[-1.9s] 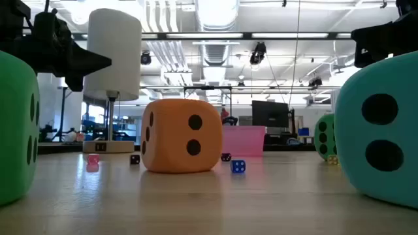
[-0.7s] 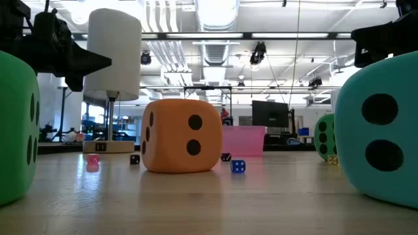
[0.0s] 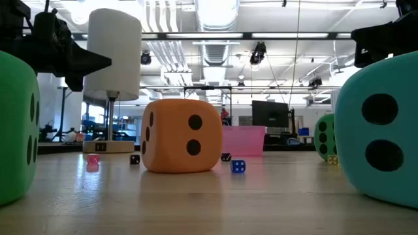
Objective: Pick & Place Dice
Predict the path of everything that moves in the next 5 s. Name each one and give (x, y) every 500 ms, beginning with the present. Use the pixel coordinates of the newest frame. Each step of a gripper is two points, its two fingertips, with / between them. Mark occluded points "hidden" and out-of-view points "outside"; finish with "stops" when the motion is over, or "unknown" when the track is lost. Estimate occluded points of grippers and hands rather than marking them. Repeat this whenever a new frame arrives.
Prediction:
robot's right gripper: (353, 35)/(353, 35) (353, 35)/(353, 35) (353, 35)/(352, 35) (352, 35)/(352, 35) (367, 5)/(367, 5) outside outside outside outside outside outside

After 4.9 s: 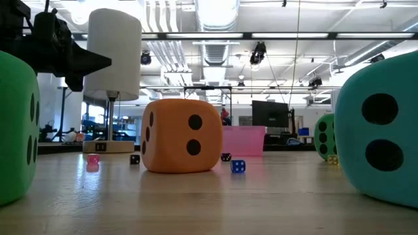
robot's right gripper: outside outside outside (331, 25)/(311, 33) (345, 62)/(316, 69) (356, 92)/(325, 98) (365, 109)/(331, 112) (362, 114)/(329, 115) (363, 122)/(329, 121) (364, 112)/(329, 115) (361, 112)/(327, 115)

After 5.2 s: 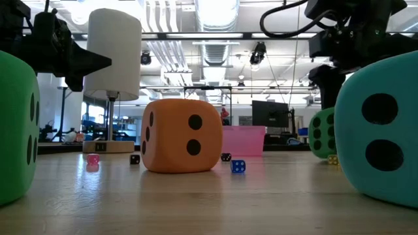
robot's right gripper: (360, 111)/(326, 114) (362, 110)/(326, 114) (359, 110)/(324, 113) (359, 114)/(324, 116) (361, 119)/(325, 120) (364, 127)/(327, 126) (362, 123)/(326, 123) (364, 118)/(327, 120) (359, 114)/(324, 115) (359, 116)/(323, 115) (358, 119)/(323, 117)

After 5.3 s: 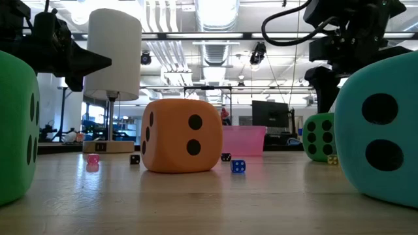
green foam die: (330, 138) (328, 138) (326, 138) (326, 138) (325, 138) (325, 138) (327, 138) (330, 137) (321, 121) (289, 90) (261, 92)
robot's right gripper: (358, 119)/(322, 117) (353, 122)/(320, 119) (355, 129)/(321, 126) (357, 134)/(322, 131) (357, 134)/(321, 131) (358, 134)/(322, 131) (358, 133)/(326, 132) (358, 127)/(326, 127) (341, 108)/(314, 109) (297, 82)/(283, 84) (260, 81)/(252, 81)

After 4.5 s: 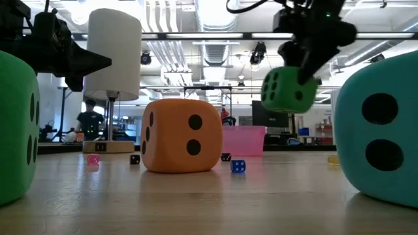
green foam die: (289, 90) (261, 92) (237, 94) (235, 107) (235, 119) (233, 123) (232, 127) (233, 129) stops
robot's right gripper: (297, 82)/(283, 84) (260, 81)/(252, 81) (241, 88)/(236, 89) (239, 97)/(237, 97) (237, 116)/(237, 115) (236, 123)/(235, 123) (233, 121)/(232, 122) (236, 123)/(236, 124) stops

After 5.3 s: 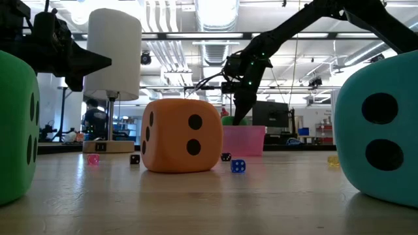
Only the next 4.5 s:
robot's left gripper: (112, 63)/(112, 63) (112, 63)/(112, 63) (112, 63)/(112, 63) (112, 63)/(112, 63) (112, 63)/(112, 63) (112, 63)/(112, 63) (112, 63)/(112, 63) (118, 54)/(118, 53) (148, 64)/(148, 64) (176, 71)/(176, 71)

